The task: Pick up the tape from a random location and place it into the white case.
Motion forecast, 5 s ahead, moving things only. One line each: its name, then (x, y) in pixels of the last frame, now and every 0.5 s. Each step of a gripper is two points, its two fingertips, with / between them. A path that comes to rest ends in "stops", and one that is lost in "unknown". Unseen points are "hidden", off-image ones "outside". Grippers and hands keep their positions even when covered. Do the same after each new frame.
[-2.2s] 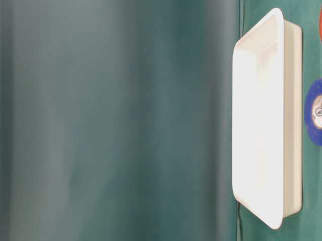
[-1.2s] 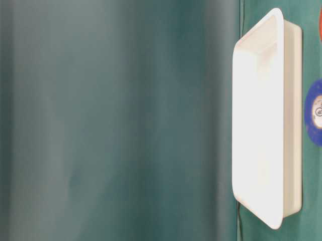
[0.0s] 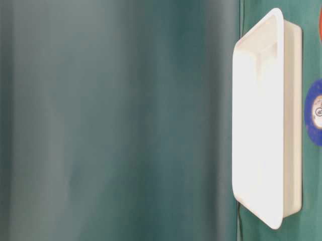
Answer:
left gripper: outside outside outside (66, 111)/(81, 113) (95, 98)/(100, 99) (151, 100)/(145, 97) (189, 107)/(186, 103) (191, 109)/(187, 105) (213, 101)/(209, 97) (275, 100)/(269, 99) (314, 103)/(304, 104)

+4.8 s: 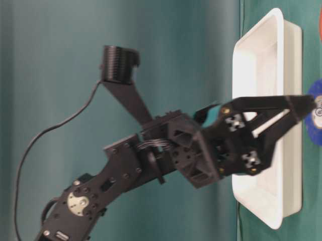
blue tape roll: (320, 112) (320, 112) (320, 112) (320, 112) (321, 113) (321, 116) (303, 125) (225, 132) (142, 140) (110, 144) (110, 144)
left gripper: (314, 103)/(304, 104) outside outside outside outside outside outside (241, 128)/(233, 129) (152, 136)/(147, 137) (116, 142)/(112, 141) (116, 142)/(112, 141)

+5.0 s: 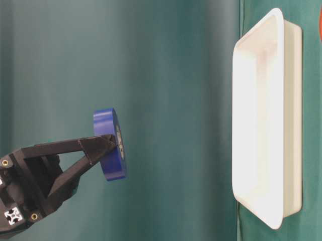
blue tape roll: (110, 144) (112, 145) (124, 155) (128, 155) (132, 155) (168, 150) (226, 161) (255, 165) (266, 164) stops
left gripper: (116, 142)/(112, 141) (118, 142)/(114, 142) (130, 148)/(126, 151) (135, 148)/(130, 151) (139, 147)/(134, 151) (175, 143)/(169, 149) (237, 152)/(229, 158) (266, 156)/(256, 161) (273, 155)/(262, 161) (275, 155)/(263, 161) (233, 156)/(225, 161)

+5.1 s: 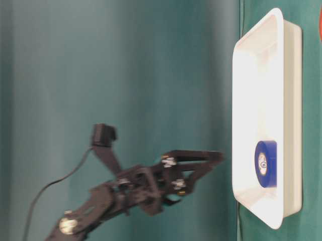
left gripper: (224, 156)/(216, 161) (167, 160)/(161, 168) (142, 163)/(139, 171) (143, 161)/(140, 163) (145, 166)/(140, 156) (135, 174)/(133, 165) outside outside outside outside outside

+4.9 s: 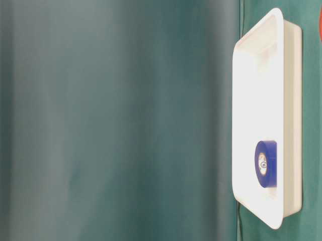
right gripper: outside outside outside outside (102, 167)/(107, 162) (100, 227)/(104, 224) (115, 237)/(118, 232) (159, 220)/(160, 215) (209, 199)/(207, 195) (244, 191)/(240, 188) (271, 192)/(265, 188)

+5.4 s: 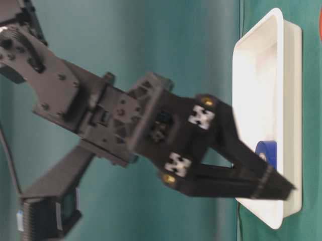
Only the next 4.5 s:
right gripper: (292, 192)/(285, 188) outside outside outside outside outside outside outside outside (198, 169)/(191, 161)

